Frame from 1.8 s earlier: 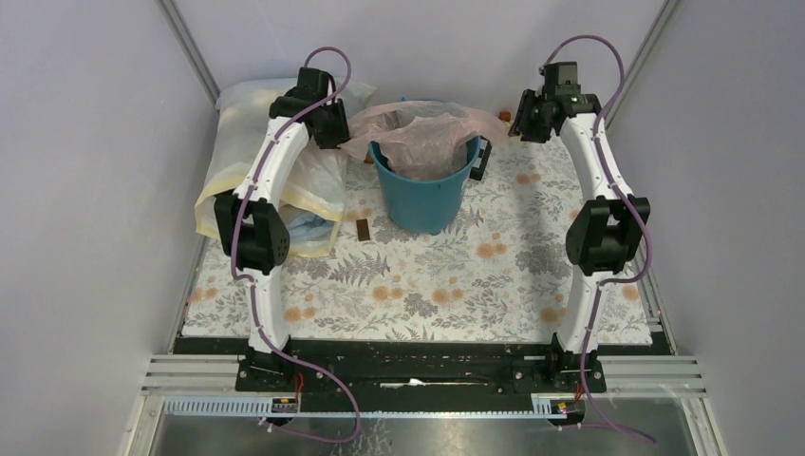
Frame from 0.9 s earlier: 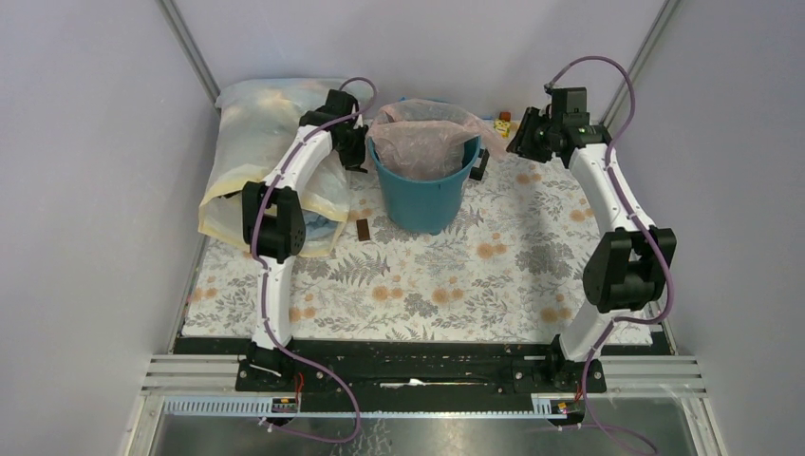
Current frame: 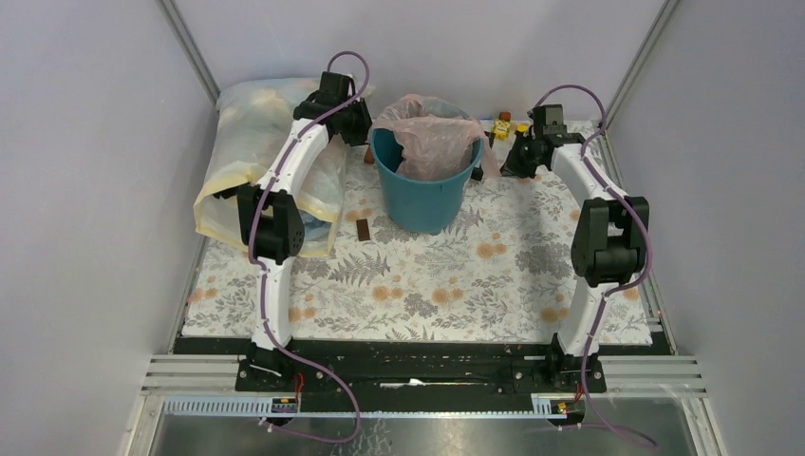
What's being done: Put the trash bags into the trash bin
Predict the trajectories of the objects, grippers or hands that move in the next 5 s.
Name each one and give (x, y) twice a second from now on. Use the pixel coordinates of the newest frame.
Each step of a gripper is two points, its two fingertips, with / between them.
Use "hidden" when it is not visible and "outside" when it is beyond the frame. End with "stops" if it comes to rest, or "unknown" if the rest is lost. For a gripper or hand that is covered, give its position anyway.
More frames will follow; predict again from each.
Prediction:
pink translucent trash bag: (430, 135) (428, 135) (428, 136) (426, 135) (427, 136) (435, 153) (435, 154) (434, 155) (433, 156) (431, 157) (423, 157)
teal trash bin: (424, 168) (424, 168) (424, 168) (424, 168) (424, 168) (427, 175) (428, 180) stops
robot's left gripper: (373, 140)/(378, 138) (375, 151)/(375, 151) (375, 157)/(375, 157) (374, 158)/(374, 158) (368, 163)/(368, 163) (358, 160)/(358, 160) (367, 171)/(367, 171) (361, 168)/(364, 166) (358, 169)/(360, 168) (355, 167)/(357, 166) (353, 166)/(353, 166)
robot's right gripper: (501, 173)/(501, 173) (507, 138)/(507, 138) (499, 150)/(499, 150) (504, 159)/(504, 159) (522, 145)/(522, 145) (518, 187)/(518, 187) (506, 184)/(514, 188) (494, 132)/(517, 133) (431, 134)/(449, 114) (409, 146)/(420, 125) (415, 142)/(415, 142)

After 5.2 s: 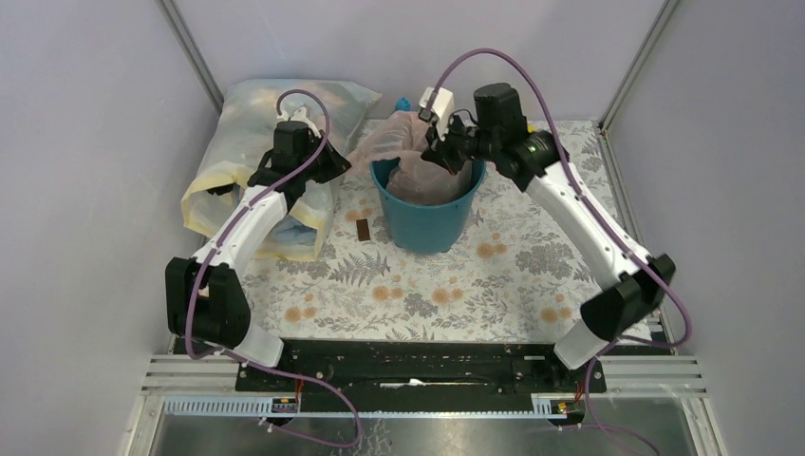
robot's left gripper: (349, 164)/(349, 164) (349, 184)/(349, 184) (349, 186)/(349, 186) (351, 188)/(351, 188) (349, 188)/(349, 188) (347, 204)/(347, 204) (355, 215)/(355, 215) (358, 223)/(358, 223) stops
robot's right gripper: (422, 156)/(422, 156) (421, 203)/(427, 190) (423, 164)/(442, 151) (430, 154)/(451, 157) (445, 158)/(445, 158) (469, 180)/(469, 180) (476, 191)/(476, 191) (479, 209)/(480, 209) (466, 209)/(501, 209) (481, 163)/(507, 162) (473, 144)/(491, 146)

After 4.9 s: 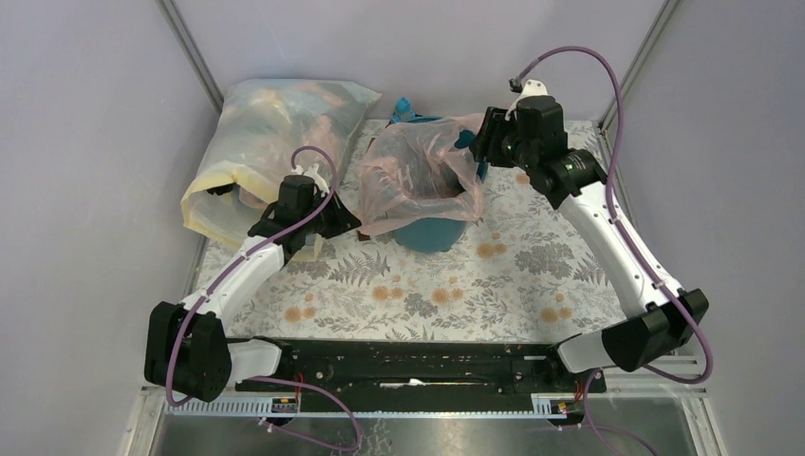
pink translucent trash bag: (420, 173) (423, 169) (428, 166) (429, 166) (432, 165) stops
robot's left gripper: (360, 222)/(360, 222) (359, 220)/(359, 220) (364, 214)/(364, 214) (372, 188)/(372, 188) (393, 169)/(393, 169) (397, 167)/(397, 167) stops
robot's right gripper: (472, 145)/(491, 147) (489, 138)/(489, 138) (511, 137)/(511, 137) (489, 172)/(489, 172) (470, 205)/(471, 205) (508, 176)/(531, 180) (503, 142)/(521, 145) (476, 126)/(485, 122) (473, 140)/(474, 139) (485, 128)/(485, 128) (489, 136)/(489, 136)

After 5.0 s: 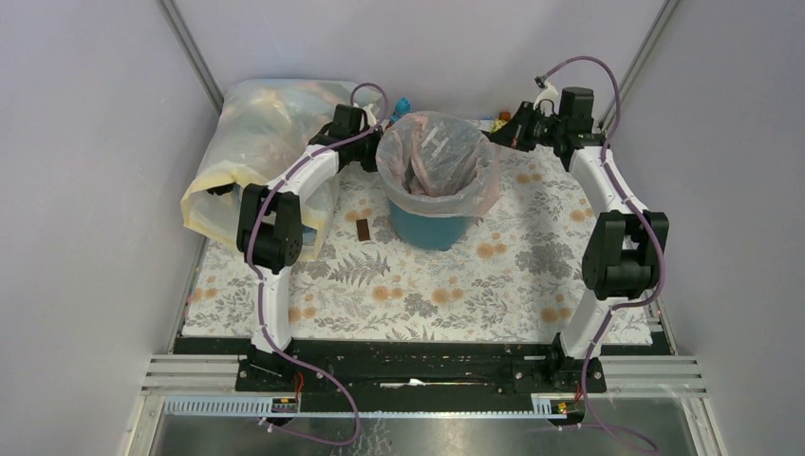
robot's left gripper: (399, 167)/(399, 167) (396, 186)/(396, 186) (385, 170)/(393, 166) (364, 161)/(379, 155) (366, 154)/(381, 148) (376, 154)/(390, 149) (380, 165)/(393, 160) stops
robot's right gripper: (489, 139)/(489, 139) (490, 151)/(493, 152) (477, 122)/(490, 120) (428, 167)/(428, 167) (431, 196)/(431, 196) (435, 217)/(435, 217) (434, 232)/(434, 232) (432, 238)/(432, 238) (437, 230)/(437, 230) (439, 209)/(439, 209) (448, 168)/(455, 165)

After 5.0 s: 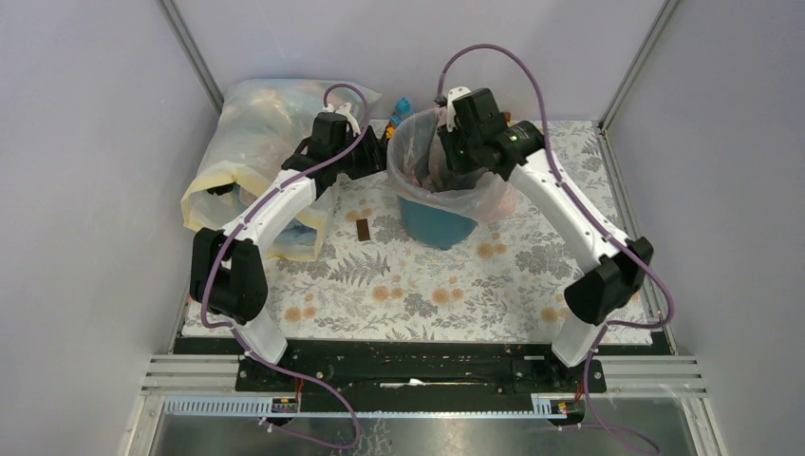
robot's left gripper: (379, 168)/(393, 163) (373, 171)/(391, 165) (362, 147)/(367, 146) (443, 144)/(443, 144) (459, 166)/(459, 166) (468, 143)/(468, 143) (464, 152)/(464, 152) (447, 117)/(459, 114) (352, 188)/(388, 188) (315, 221)/(351, 217) (272, 222)/(306, 212)
robot's right gripper: (449, 166)/(457, 163) (515, 159)/(537, 160) (513, 204)/(534, 210) (497, 203)/(516, 210) (494, 208)/(511, 215) (487, 219)/(502, 225) (484, 216)/(506, 225) (505, 197)/(536, 204) (521, 232)/(554, 238) (525, 233)/(560, 237) (528, 223)/(563, 227)

